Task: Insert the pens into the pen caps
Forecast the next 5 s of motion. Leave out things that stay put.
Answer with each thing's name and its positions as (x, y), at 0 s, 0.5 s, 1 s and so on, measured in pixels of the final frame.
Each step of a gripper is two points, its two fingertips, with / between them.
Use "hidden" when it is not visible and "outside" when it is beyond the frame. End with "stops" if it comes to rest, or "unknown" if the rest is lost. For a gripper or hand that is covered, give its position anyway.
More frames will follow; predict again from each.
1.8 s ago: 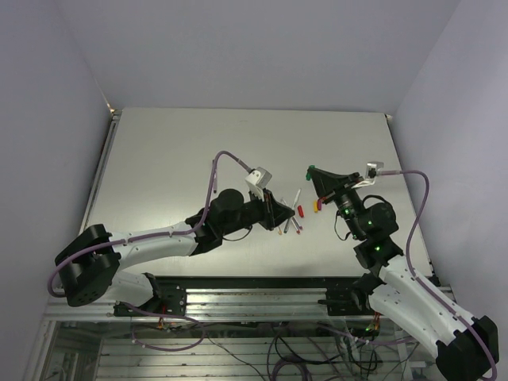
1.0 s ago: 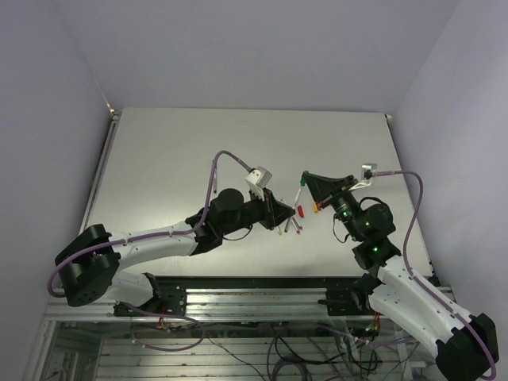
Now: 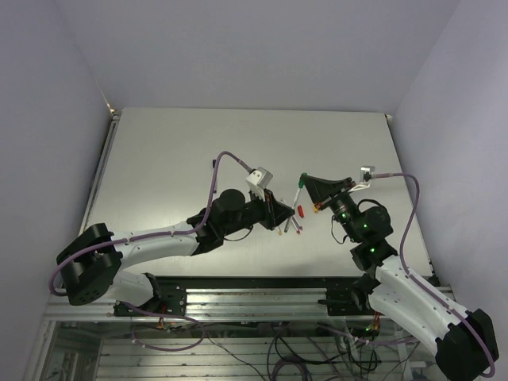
green pen cap: (302, 180) (301, 182) (298, 184) (295, 187) (291, 188) (287, 189) (272, 174) (262, 169) hidden hidden hidden
white pen with green end: (293, 209) (292, 207) (292, 206) (291, 207) (286, 207) (281, 206) (270, 194) (257, 188) (245, 184) (232, 179) (226, 177)
robot's left gripper: (293, 210)/(294, 211) (293, 208)/(294, 208) (293, 203)/(294, 204) (292, 205)/(292, 205) (286, 203)/(287, 203) (281, 203)/(282, 204) (275, 190)/(276, 190) (256, 193)/(257, 193) (235, 186)/(236, 186) (231, 175)/(232, 175) (226, 173)/(227, 173)
robot's right gripper: (303, 176)/(304, 176) (302, 177)/(303, 177) (298, 180)/(299, 180) (296, 184)/(297, 184) (292, 187)/(293, 187) (287, 188)/(288, 188) (280, 169)/(283, 169) (293, 166)/(304, 164) (302, 181)/(316, 180) (307, 188)/(320, 189) (305, 195)/(318, 196)

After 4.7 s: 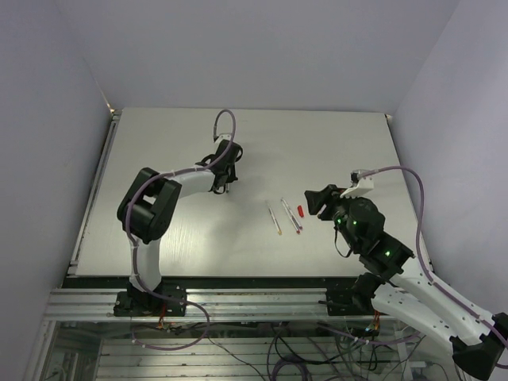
white pen with yellow end: (274, 219) (274, 219) (274, 219) (274, 219) (274, 219) (274, 219) (274, 219) (273, 218) (264, 220) (260, 218) (257, 217)
robot's left gripper: (227, 175)/(228, 175) (224, 174)/(227, 174) (222, 172)/(229, 172) (223, 166)/(230, 166) (252, 200)/(259, 201) (267, 212)/(278, 214) (269, 216)/(279, 219) (266, 218)/(277, 221) (257, 220)/(265, 224) (252, 221)/(257, 224) (255, 222)/(255, 222)
robot's right gripper: (307, 191)/(320, 192) (304, 195)/(317, 196) (302, 196)/(315, 197) (310, 190)/(328, 193) (330, 190)/(346, 196) (330, 193)/(345, 199) (328, 196)/(342, 202) (327, 196)/(339, 201) (325, 196)/(337, 201) stops

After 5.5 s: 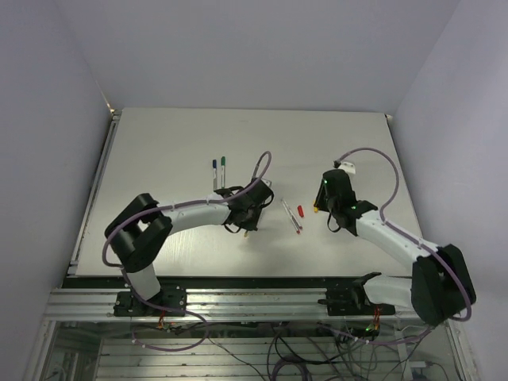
yellow pen cap: (315, 207) (315, 207) (315, 207) (315, 207) hidden hidden hidden (313, 167) (311, 167) (309, 167) (306, 170)
white pen with yellow end: (252, 221) (252, 226) (251, 229) (251, 229) (252, 229) (254, 228) (263, 217) (276, 205) (285, 202) (295, 198) (296, 198)
robot's left gripper: (251, 226)/(251, 226) (251, 233)/(251, 233) (250, 235)/(250, 235) (251, 235)/(251, 235) (252, 235)/(252, 235) (253, 234)/(253, 234) (260, 223)/(260, 223) (281, 211)/(281, 211) (293, 208)/(293, 208) stops
robot's right gripper: (318, 197)/(324, 199) (309, 195)/(317, 196) (309, 196)/(317, 197) (311, 201)/(319, 203) (313, 205)/(319, 206) (314, 204)/(316, 204) (313, 175)/(315, 176) (310, 168)/(312, 168) stops

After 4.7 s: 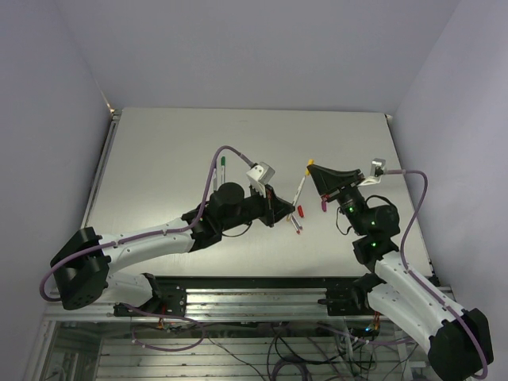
yellow pen cap: (309, 167) (305, 171) (302, 175) (295, 179) (284, 182) (276, 165) (264, 139) (244, 152) hidden hidden hidden
white pen with yellow end: (297, 198) (295, 199) (293, 200) (289, 201) (282, 201) (273, 186) (265, 158) (242, 170) (235, 170) (232, 173) (232, 175)
robot's left gripper: (294, 208)/(294, 208) (294, 208)/(294, 208) (292, 207)/(292, 207) (290, 206)/(290, 206) (281, 206)/(281, 206) (272, 195)/(272, 195) (267, 166)/(267, 166) (244, 177)/(244, 177) (237, 168)/(237, 168) (232, 180)/(232, 180) (233, 180)/(233, 180)
robot's right gripper: (311, 165)/(312, 164) (309, 169)/(310, 168) (304, 175)/(305, 174) (296, 178)/(297, 177) (283, 182)/(285, 181) (276, 185)/(277, 185) (272, 203)/(273, 203) (289, 195)/(305, 195) (300, 197)/(317, 199) stops

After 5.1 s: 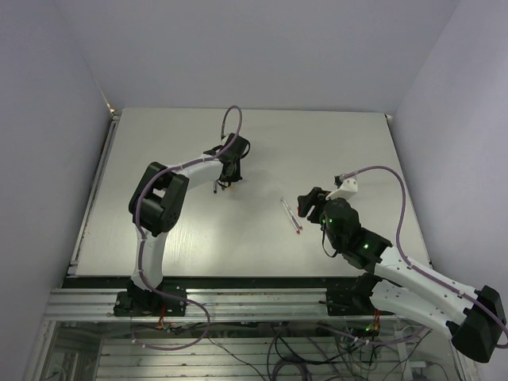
white pen with red end: (291, 217) (291, 217) (291, 217) (291, 217) (291, 217) (291, 217) (290, 217) (288, 217) (285, 217) (281, 217) (275, 215)
robot's left gripper: (232, 180)/(233, 180) (230, 180)/(234, 180) (233, 169)/(238, 169) (266, 199)/(271, 200) (281, 214)/(287, 215) (289, 216)/(295, 218) (287, 219)/(293, 220) (288, 219)/(294, 220) (284, 217)/(290, 219) (276, 216)/(280, 218) (266, 220)/(270, 222)
robot's right gripper: (300, 197)/(316, 199) (297, 196)/(313, 198) (299, 195)/(316, 197) (324, 189)/(338, 193) (322, 195)/(334, 199) (322, 197)/(333, 201) (322, 197)/(333, 201) (320, 199)/(331, 202) stops

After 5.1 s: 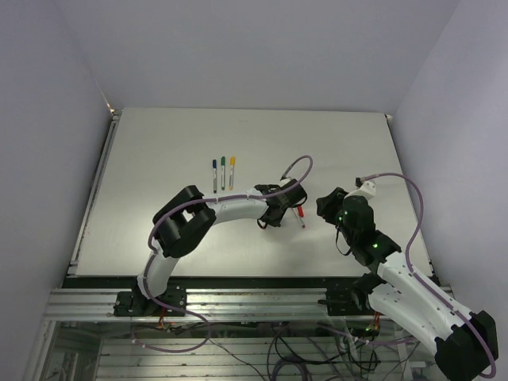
white pen with red end: (275, 215) (274, 215) (272, 215) (265, 212) (260, 209) (261, 209) (262, 209) stops
robot's left gripper: (266, 221)/(270, 223) (268, 221)/(269, 221) (267, 221)/(267, 221) (259, 221)/(259, 221) (255, 222)/(255, 222) (257, 220)/(257, 220) (258, 220)/(258, 220) (258, 220)/(258, 220) (258, 221)/(258, 221) (258, 221)/(258, 221) (265, 219)/(265, 219)
robot's right gripper: (319, 199)/(328, 203) (318, 199)/(328, 203) (315, 204)/(322, 206) (306, 205)/(314, 206) (299, 207)/(309, 208) (297, 206)/(307, 207) (297, 207)/(305, 207) (301, 209)/(309, 209) (299, 210)/(305, 211) (300, 210)/(302, 210) (306, 187)/(308, 187)

